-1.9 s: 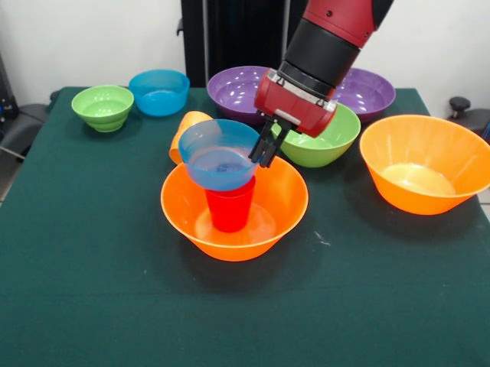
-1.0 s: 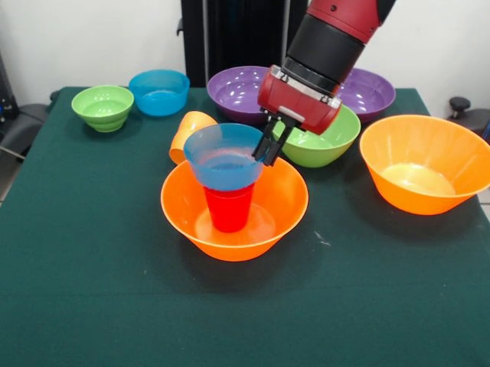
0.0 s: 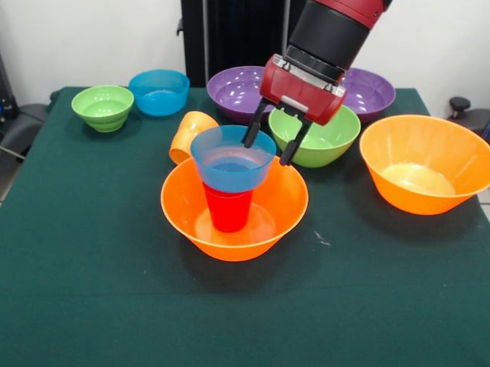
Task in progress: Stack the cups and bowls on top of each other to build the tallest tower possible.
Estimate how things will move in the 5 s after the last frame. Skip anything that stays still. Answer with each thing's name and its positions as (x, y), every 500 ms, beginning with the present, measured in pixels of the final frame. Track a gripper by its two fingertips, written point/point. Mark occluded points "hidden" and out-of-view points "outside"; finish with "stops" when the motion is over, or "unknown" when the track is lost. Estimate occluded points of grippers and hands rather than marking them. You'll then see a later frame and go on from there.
gripper: (279, 163)/(251, 149) (283, 155)/(255, 141) (248, 122)/(222, 110) (169, 58)/(151, 50) (148, 28)/(132, 22) (201, 28)/(180, 25) (257, 21)/(235, 22) (263, 19)/(241, 21) (246, 21)/(223, 23) (243, 25)/(221, 28) (236, 35)/(213, 37)

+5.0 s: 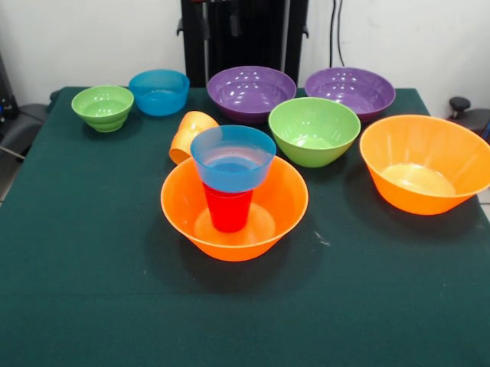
gripper: (236, 35)/(213, 37) (223, 45)/(201, 47) (208, 55)/(185, 57) (192, 60)/(170, 60) (184, 64)/(162, 63) (184, 77)/(162, 74) (176, 79)/(155, 76) (174, 82)/(153, 79) (175, 91)/(155, 88) (176, 98)/(156, 95) (165, 96)/(165, 96)

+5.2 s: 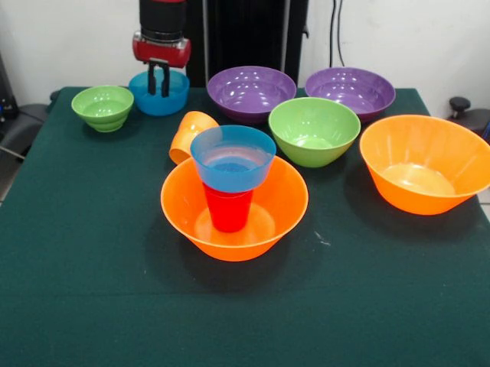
gripper: (163, 96)/(158, 95) (167, 98)/(147, 94) (158, 98)/(138, 94) (154, 93)/(133, 89) (154, 88)/(132, 84) (165, 92)/(144, 88) (172, 94)/(150, 90) (173, 95)/(152, 91) (171, 88)/(150, 84) (175, 90)/(153, 85) (189, 95)/(168, 91)

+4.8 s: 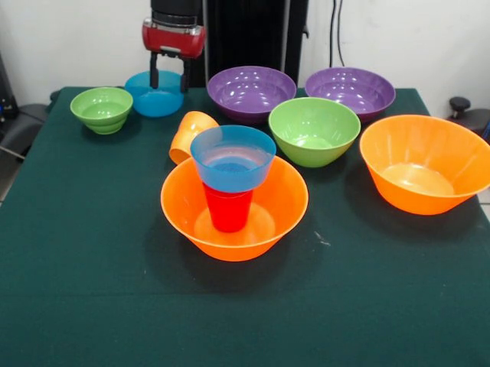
translucent blue bowl: (155, 93) (155, 93) (155, 93) (159, 93) (158, 93) (150, 85) (139, 75) (140, 75) (148, 82) (170, 80) (177, 58)
gripper: (183, 92)/(161, 89) (195, 97)/(174, 94) (205, 101)/(185, 98) (192, 97)/(192, 97) (189, 97)/(189, 97) (179, 90)/(179, 90) (168, 78)/(168, 78) (167, 78)/(167, 78) (178, 88)/(178, 88) (204, 88)/(204, 88) (218, 63)/(218, 63)

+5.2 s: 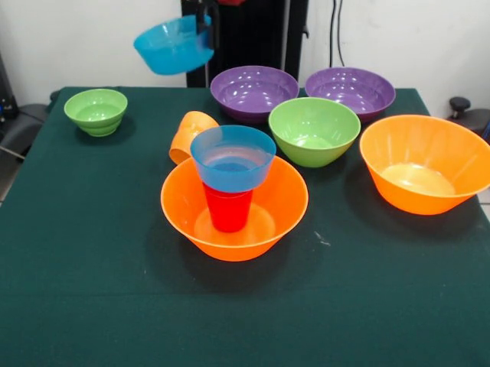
translucent blue bowl: (175, 44) (154, 29) (177, 33) (192, 50) (193, 70) (200, 80) (209, 81) (224, 87) (247, 92) (258, 78) (289, 64)
gripper: (209, 47)/(209, 47) (179, 32)/(179, 32) (212, 34)/(212, 34) (244, 50)/(244, 50) (231, 73)/(231, 73) (240, 82)/(240, 82) (249, 83)/(249, 83) (262, 88)/(262, 88) (294, 97)/(294, 97) (303, 85)/(303, 85) (341, 49)/(341, 49)

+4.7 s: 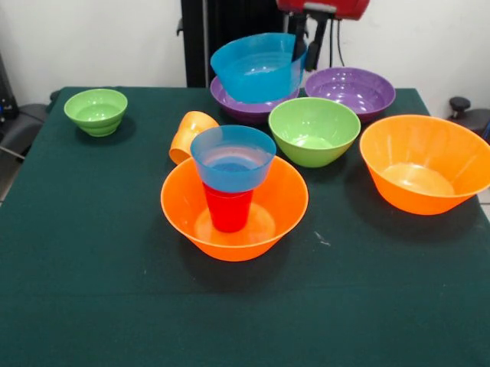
translucent blue bowl: (259, 67) (309, 61) (327, 61) (286, 66) (258, 64) (247, 62) (241, 60) (235, 76) (230, 87) (225, 99) (221, 104)
gripper: (307, 68)/(307, 68) (370, 51)/(370, 51) (380, 64)/(380, 64) (329, 72)/(329, 72) (302, 71)/(302, 71) (291, 69)/(291, 69) (289, 69)/(289, 69) (282, 84)/(282, 84) (275, 97)/(275, 97) (271, 110)/(271, 110) (265, 115)/(265, 115)

